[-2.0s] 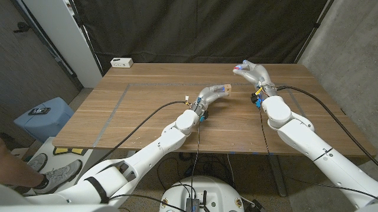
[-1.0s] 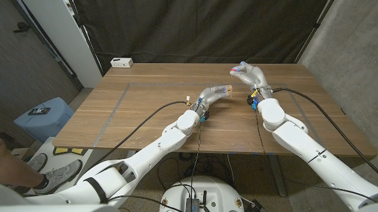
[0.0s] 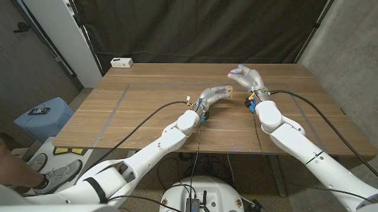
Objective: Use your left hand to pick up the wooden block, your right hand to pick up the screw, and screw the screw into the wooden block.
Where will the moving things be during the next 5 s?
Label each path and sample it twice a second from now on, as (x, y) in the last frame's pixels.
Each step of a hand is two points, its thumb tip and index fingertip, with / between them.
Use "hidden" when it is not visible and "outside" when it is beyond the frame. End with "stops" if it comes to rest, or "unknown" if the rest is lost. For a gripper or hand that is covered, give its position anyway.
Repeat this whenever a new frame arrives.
red screw: (232, 74) (231, 75) (230, 77) (230, 78) (230, 79) (230, 79) stops
right robot hand: (228, 75)/(231, 72) (227, 77)/(230, 74) (227, 78)/(230, 75) (227, 79)/(230, 76) (227, 80)/(230, 77) (227, 81)/(230, 78) stops

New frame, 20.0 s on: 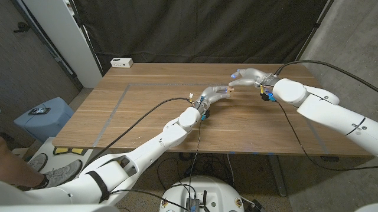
right robot hand: (229, 84)/(232, 76) (230, 85)/(232, 76) (231, 85)/(232, 77) (230, 87)/(230, 78) (231, 88)/(230, 80) (232, 88)/(231, 82) (233, 88)/(231, 82) (233, 89)/(232, 83) stops

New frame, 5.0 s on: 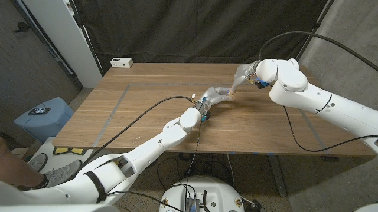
right robot hand: (233, 89)/(234, 85) (233, 89)/(235, 86) (233, 89)/(235, 87) (233, 90)/(235, 87) (232, 90)/(235, 88) (231, 90)/(234, 90) (229, 91)/(234, 92) (228, 90)/(236, 91) (225, 88)/(237, 89) (225, 87)/(239, 88) (225, 85)/(239, 85)

